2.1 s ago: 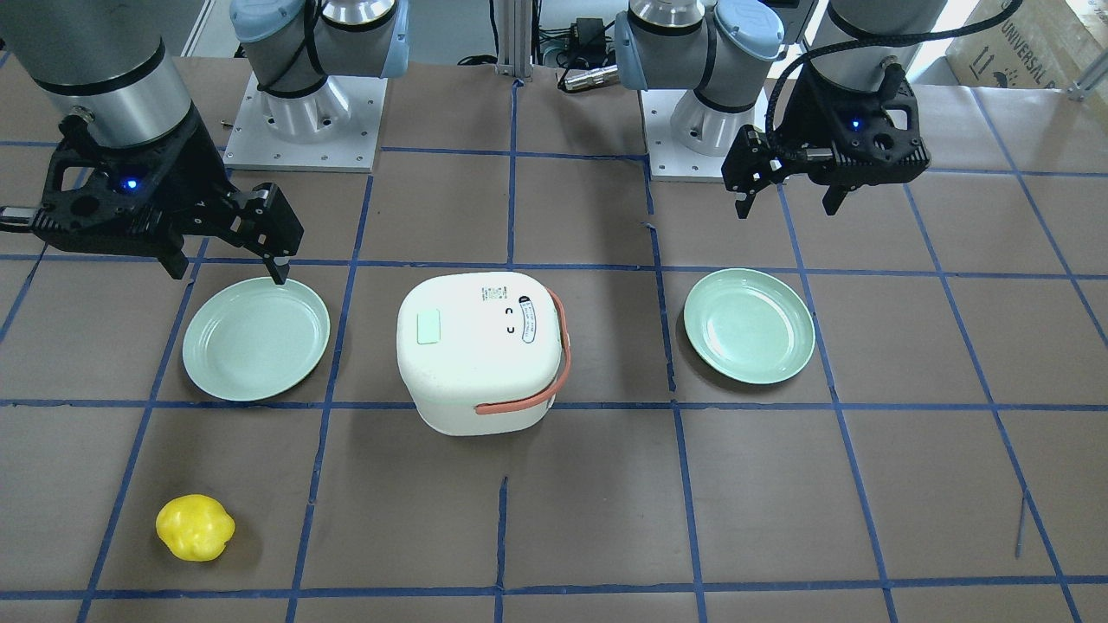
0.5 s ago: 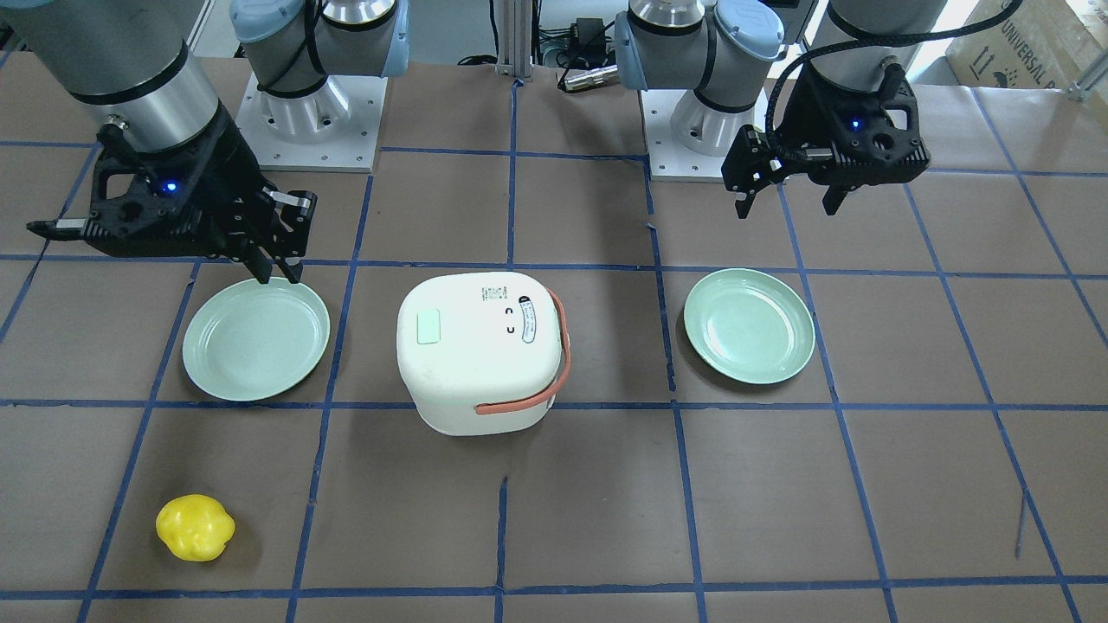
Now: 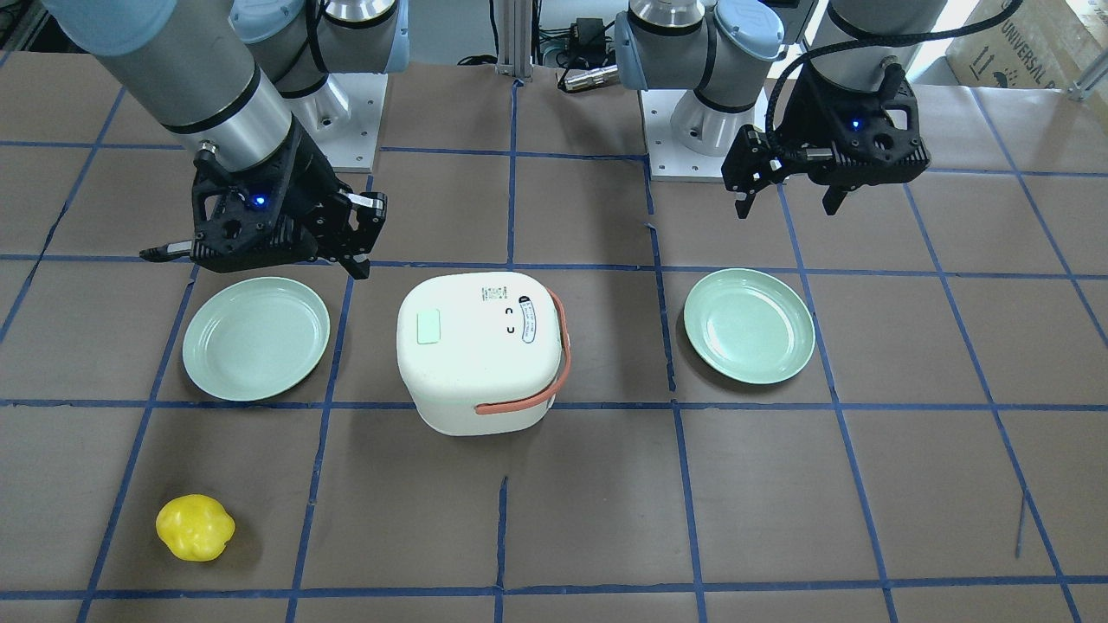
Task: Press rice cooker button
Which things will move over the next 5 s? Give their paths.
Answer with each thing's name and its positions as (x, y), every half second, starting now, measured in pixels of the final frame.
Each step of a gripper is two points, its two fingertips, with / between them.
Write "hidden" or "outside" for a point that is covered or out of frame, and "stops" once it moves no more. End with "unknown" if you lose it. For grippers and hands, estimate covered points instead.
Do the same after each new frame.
robot's right gripper: (363, 270)/(363, 270) (403, 282)/(403, 282) (414, 307)/(414, 307) (415, 323)/(415, 323) (420, 323)/(420, 323) (425, 327)/(425, 327) stops

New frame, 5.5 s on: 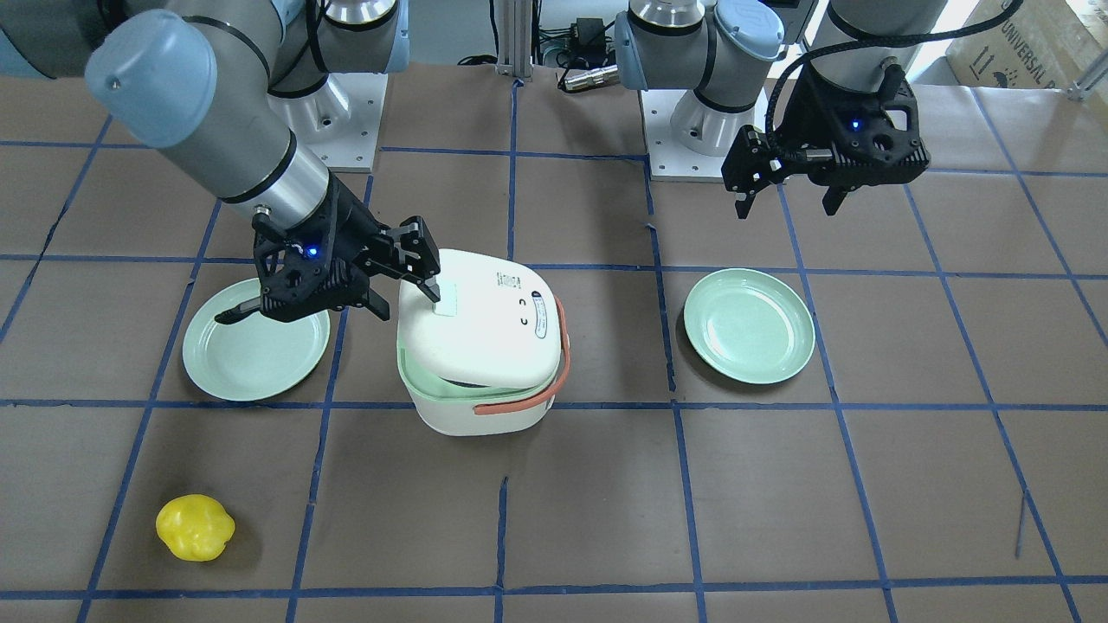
robot's right gripper: (434, 296)/(393, 311) (388, 262)/(302, 282) (335, 246)/(243, 248) (325, 223)/(238, 227) (312, 217)/(223, 221) (306, 219)/(217, 220) (312, 223)/(225, 224) stops

